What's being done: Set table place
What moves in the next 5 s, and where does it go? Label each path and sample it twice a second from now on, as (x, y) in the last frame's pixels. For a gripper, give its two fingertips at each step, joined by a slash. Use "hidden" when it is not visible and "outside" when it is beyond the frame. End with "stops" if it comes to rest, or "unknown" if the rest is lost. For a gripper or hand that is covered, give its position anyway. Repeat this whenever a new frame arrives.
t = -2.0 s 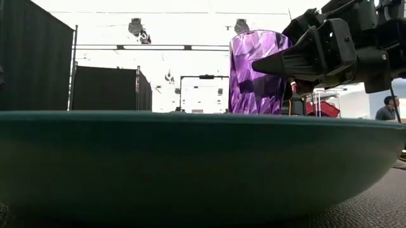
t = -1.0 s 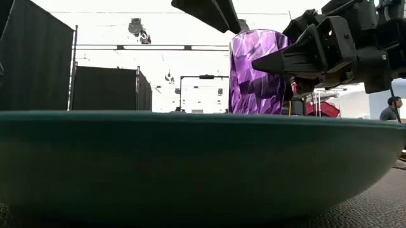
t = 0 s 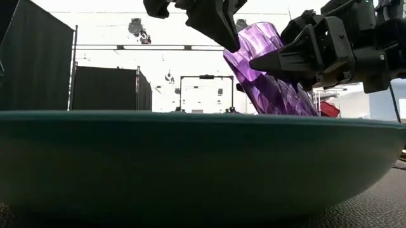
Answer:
purple faceted cup: (271, 77) (255, 82) (242, 87) (241, 70) (239, 80) (251, 64) (231, 72) (223, 86) (246, 76) (241, 82) (237, 87)
left gripper: (234, 53)/(238, 50) (219, 62)/(223, 60) (208, 68)/(212, 65) (208, 44)/(211, 42) (206, 59)/(210, 57) (214, 39)/(219, 36) (199, 49)/(204, 46) (194, 61)/(198, 59) (213, 54)/(218, 51) (210, 54)/(217, 51) (207, 55)/(215, 50)
right gripper: (249, 64)/(237, 87) (245, 72)/(242, 93) (252, 70)/(251, 88) (263, 72)/(263, 86) (272, 44)/(274, 62) (273, 31)/(276, 49) stops

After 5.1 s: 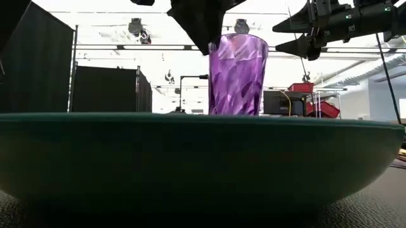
purple faceted cup: (237, 87) (228, 88) (228, 88) (228, 88) (228, 88) (228, 88) (229, 88) (237, 88) (261, 82) (275, 88) (275, 100)
left gripper: (206, 55)/(214, 50) (192, 49)/(204, 46) outside outside outside outside outside outside outside outside outside
right gripper: (272, 29)/(275, 48) (272, 32)/(275, 51) (272, 18)/(274, 42) (269, 0)/(266, 3) (249, 1)/(246, 19) (227, 14)/(230, 26) (238, 65)/(245, 56) (242, 85)/(246, 76) (262, 73)/(259, 75) (274, 83)/(273, 80) (277, 92)/(276, 88)

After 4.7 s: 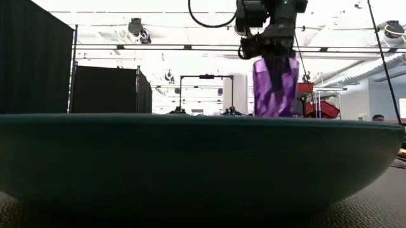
purple faceted cup: (275, 97) (275, 102) (275, 106) stops
left gripper: outside outside outside outside outside outside outside outside outside (145, 6)/(144, 11) (129, 9)/(130, 17)
right gripper: (277, 91)/(275, 87) (278, 92)/(276, 88) (278, 90)/(276, 86) (275, 72)/(276, 71) (281, 50)/(284, 57) (286, 28)/(292, 42) (291, 10)/(297, 30) (291, 11)/(290, 29) (291, 12)/(283, 28) (302, 10)/(288, 24) (331, 3)/(311, 16)

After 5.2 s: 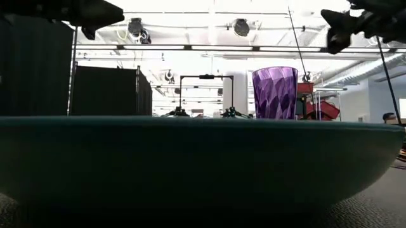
left gripper: (123, 10)/(124, 19) (124, 27)/(124, 35) (121, 40)/(122, 46) (119, 54)/(118, 58) (109, 94)/(107, 96) stops
right gripper: (343, 0)/(320, 12) (337, 15)/(319, 29) (335, 22)/(319, 37) (335, 26)/(319, 41) (334, 45)/(318, 58) (335, 49)/(319, 61) stops

